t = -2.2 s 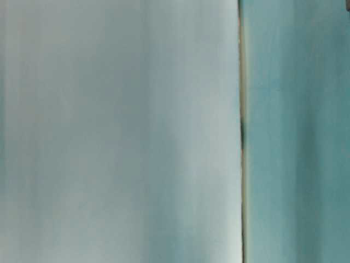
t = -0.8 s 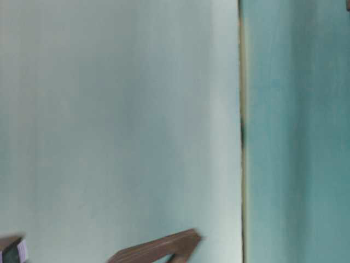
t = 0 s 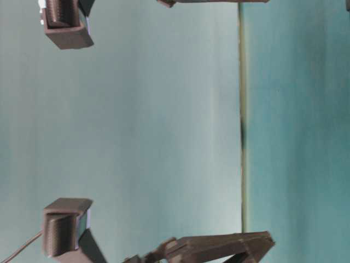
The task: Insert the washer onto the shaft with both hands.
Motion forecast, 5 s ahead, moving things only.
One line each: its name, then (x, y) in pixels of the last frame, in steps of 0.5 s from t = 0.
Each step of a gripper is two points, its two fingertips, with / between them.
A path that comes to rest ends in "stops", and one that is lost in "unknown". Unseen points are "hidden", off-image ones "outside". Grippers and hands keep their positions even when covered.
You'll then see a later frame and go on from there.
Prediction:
left gripper: (273, 242)/(270, 235) (313, 237)/(292, 225) (342, 230)/(315, 215) (349, 227)/(338, 213) (349, 235)/(349, 220) (349, 229)/(347, 215) (349, 228)/(347, 214) (349, 228)/(348, 215) (349, 224)/(349, 218) (349, 223)/(349, 219) (307, 206)/(306, 202)
right gripper: (269, 0)/(279, 0) (283, 5)/(299, 0) (304, 10)/(324, 0) (329, 13)/(347, 0) (339, 14)/(349, 0) (343, 9)/(349, 0) (343, 10)/(349, 0) (344, 12)/(349, 0) (349, 8)/(349, 1) (349, 8)/(349, 2) (318, 20)/(318, 15)

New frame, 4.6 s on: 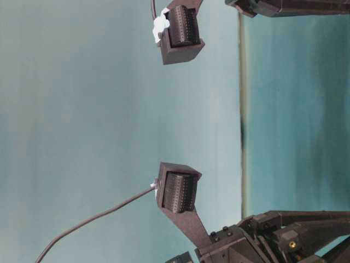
threaded metal shaft: hidden hidden hidden (205, 67) (179, 74) stops
silver ring washer: hidden hidden hidden (168, 153) (124, 134) (133, 124) (144, 114) (152, 108) (160, 97) (164, 93) (165, 92)
left gripper: (349, 223)/(349, 219) (290, 200)/(289, 196) (230, 176)/(229, 174) (171, 153)/(168, 151) (123, 133)/(125, 135) (133, 122)/(135, 125) (143, 112)/(146, 115) (151, 105)/(153, 108) (160, 95)/(162, 97) (165, 91)/(166, 93) (166, 89)/(167, 92)
right gripper: (349, 8)/(349, 2) (306, 24)/(305, 20) (262, 41)/(260, 38) (218, 57)/(215, 56) (193, 66)/(190, 63) (191, 67)/(189, 64) stops

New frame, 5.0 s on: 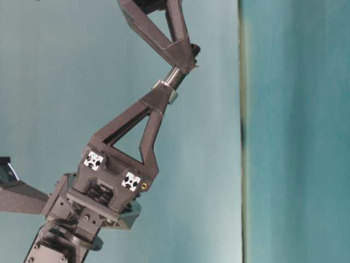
threaded metal shaft: (177, 75) (180, 75) (185, 75) (191, 80) (197, 86) (197, 88) (195, 90) (190, 91) (183, 91) (175, 78) (170, 62)
silver ring washer: (165, 92) (169, 89) (176, 92) (185, 97) (194, 101) (194, 99) (193, 95) (189, 94) (183, 94) (174, 80) (170, 65)
left gripper: (166, 89)/(167, 92) (171, 86)/(170, 89) (179, 88)/(176, 90) (189, 94)/(184, 95) (199, 100)/(193, 100) (199, 98)/(193, 98) (198, 95)/(192, 94) (199, 94)/(189, 93) (202, 95)/(185, 95) (194, 117)/(176, 117) (185, 137)/(169, 134)
right gripper: (190, 69)/(187, 66) (194, 69)/(191, 66) (196, 69)/(192, 67) (201, 74)/(197, 72) (207, 79)/(201, 77) (206, 81)/(201, 79) (203, 83)/(198, 81) (199, 84)/(194, 82) (194, 85)/(189, 83) (184, 71)/(180, 69) (180, 55)/(176, 54)

